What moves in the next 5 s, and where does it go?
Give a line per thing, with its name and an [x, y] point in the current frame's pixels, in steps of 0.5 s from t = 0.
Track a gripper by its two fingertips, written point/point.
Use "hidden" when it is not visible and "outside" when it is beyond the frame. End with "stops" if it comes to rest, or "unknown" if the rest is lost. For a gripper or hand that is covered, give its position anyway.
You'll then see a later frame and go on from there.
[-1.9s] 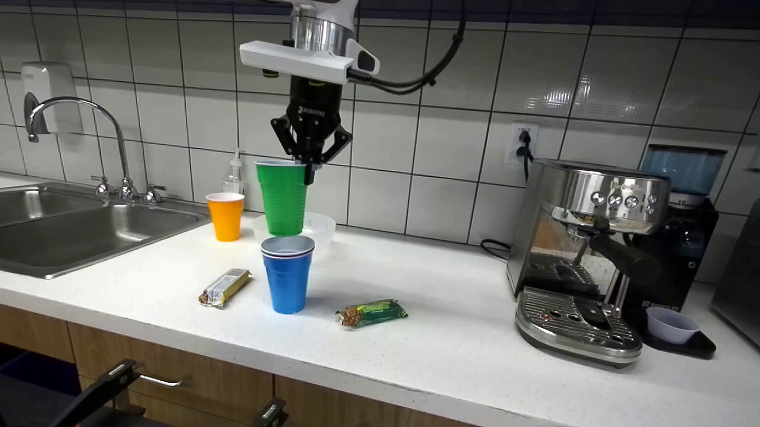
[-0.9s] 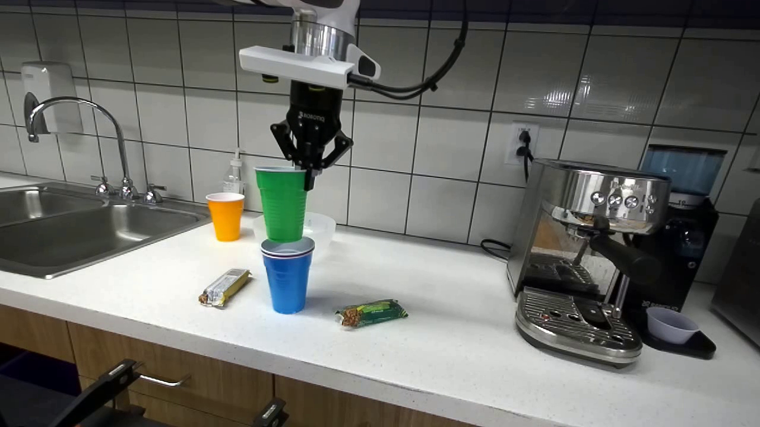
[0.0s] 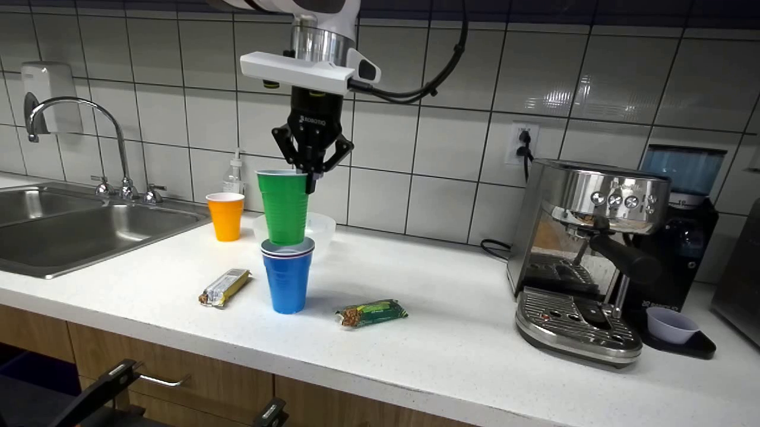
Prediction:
green plastic cup: [284, 206] [285, 211] [285, 215] [286, 219] [286, 224] [284, 233] [283, 241] [284, 247] [285, 261] [287, 268] [287, 268]
gripper: [310, 194]/[307, 193] [310, 198]/[308, 197] [310, 201]/[308, 200] [311, 206]/[309, 205] [311, 211]/[309, 211] [310, 221]/[308, 221] [306, 230]/[304, 229] [306, 236]/[304, 236] [309, 238]/[300, 236] [323, 237]/[287, 229] [327, 231]/[281, 220]

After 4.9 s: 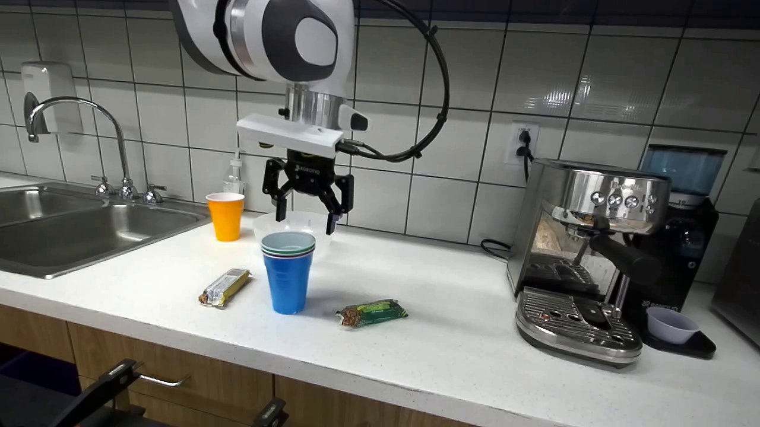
gripper: [329, 233]/[282, 222] [322, 223]/[277, 212] [311, 208]/[267, 197] [297, 199]/[253, 189] [286, 199]/[244, 190] [277, 197]/[236, 188] [270, 196]/[229, 188] stops

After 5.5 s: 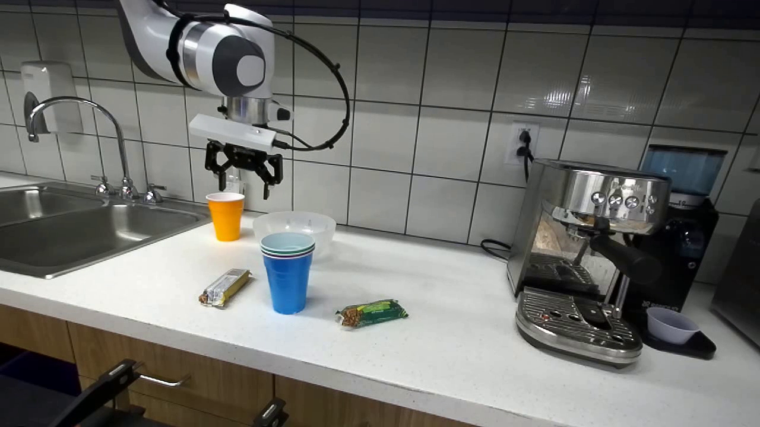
gripper: [265, 198]/[224, 191] [261, 198]/[221, 192] [261, 195]/[222, 190] [262, 192]/[225, 188] [265, 191]/[229, 188] [264, 195]/[230, 194] [265, 201]/[231, 200] [263, 204]/[232, 203] [252, 207]/[241, 207] [246, 206]/[244, 206] [245, 203]/[243, 203]

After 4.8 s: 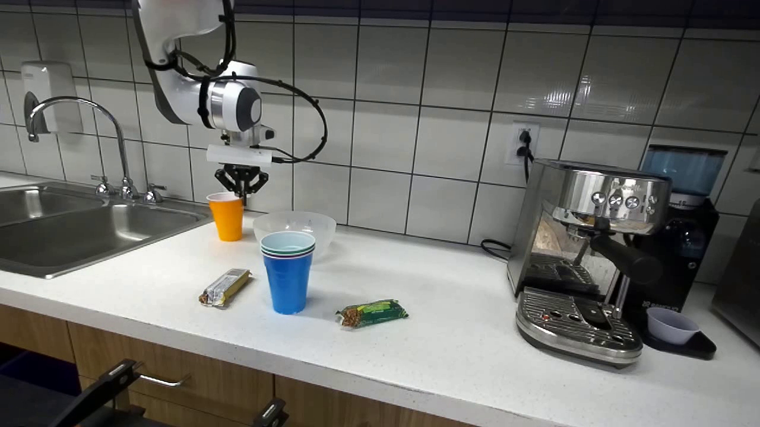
orange plastic cup: [227, 216] [227, 213] [223, 209] [217, 205] [210, 200] [208, 196] [209, 193] [214, 185] [230, 174] [249, 168] [261, 170]
gripper: [245, 205]/[243, 205] [243, 202]/[242, 202] [241, 197]/[239, 197] [236, 193]/[234, 193] [229, 188]/[227, 188] [226, 182]/[224, 182] [228, 178]/[226, 178] [232, 170]/[230, 170] [252, 156]/[250, 156] [273, 152]/[270, 152] [284, 150]/[282, 150]

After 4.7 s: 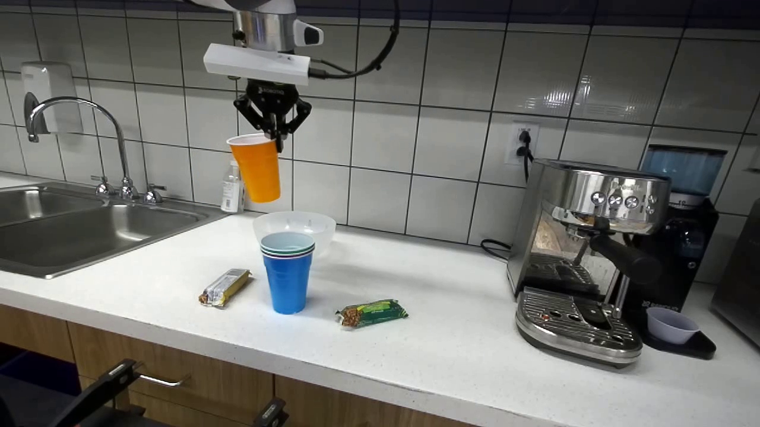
orange plastic cup: [258, 167] [264, 172] [270, 177] [275, 181] [277, 184] [280, 187] [280, 190] [280, 194] [282, 197] [284, 202] [285, 208]
gripper: [279, 151]/[277, 151] [288, 150]/[286, 150] [295, 158]/[293, 158] [300, 165]/[298, 165] [302, 167]/[299, 166] [306, 168]/[304, 168] [307, 172]/[304, 172] [308, 175]/[305, 175] [311, 179]/[308, 179] [311, 184]/[309, 183] [312, 191]/[310, 191]

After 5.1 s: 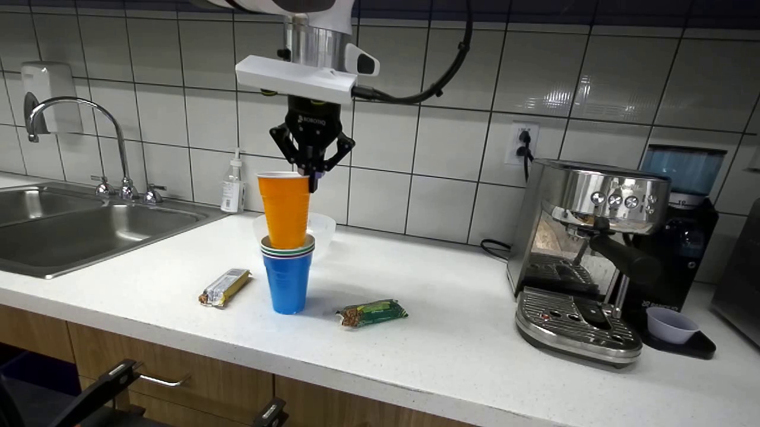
orange plastic cup: [285, 209] [285, 212] [285, 218] [286, 225] [286, 231] [287, 236] [287, 242] [287, 264] stops
gripper: [312, 191]/[310, 191] [312, 196]/[309, 195] [309, 202]/[307, 202] [308, 210]/[306, 209] [312, 217]/[309, 217] [314, 223]/[311, 223] [313, 226]/[311, 226] [322, 230]/[302, 224] [336, 227]/[290, 215] [341, 216]/[293, 205] [342, 202]/[291, 196]

